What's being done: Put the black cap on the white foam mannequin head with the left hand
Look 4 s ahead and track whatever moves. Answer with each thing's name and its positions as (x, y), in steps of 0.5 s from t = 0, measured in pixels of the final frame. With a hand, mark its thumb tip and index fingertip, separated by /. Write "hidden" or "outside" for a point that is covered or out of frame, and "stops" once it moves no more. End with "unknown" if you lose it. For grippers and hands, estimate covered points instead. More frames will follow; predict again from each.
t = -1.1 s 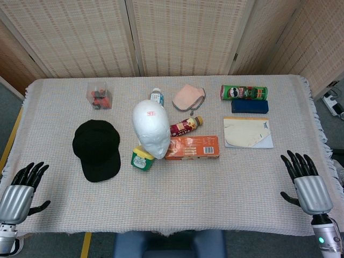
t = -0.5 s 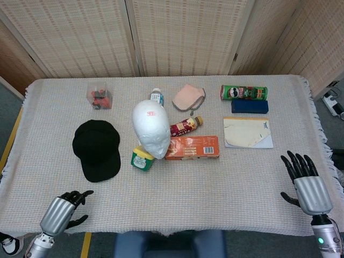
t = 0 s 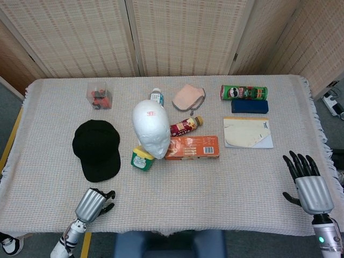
black cap: (97, 149) (97, 149) (97, 149) (95, 146) (89, 127) (98, 104) (133, 96) (154, 120) (151, 126)
left hand: (114, 204)/(113, 198) (115, 185)/(115, 173) (105, 180)/(106, 170) (98, 175)/(99, 167) (85, 152)/(82, 145) (85, 125)/(81, 120) (119, 120)/(118, 114) (138, 143)/(141, 134) (127, 145)/(131, 131)
right hand: (283, 192)/(283, 155) (283, 192)/(283, 155) (282, 195)/(280, 157) (281, 197)/(279, 159) (280, 199)/(277, 161) (279, 200)/(276, 163) (279, 200)/(277, 162) (282, 202)/(280, 162) (280, 203)/(277, 164)

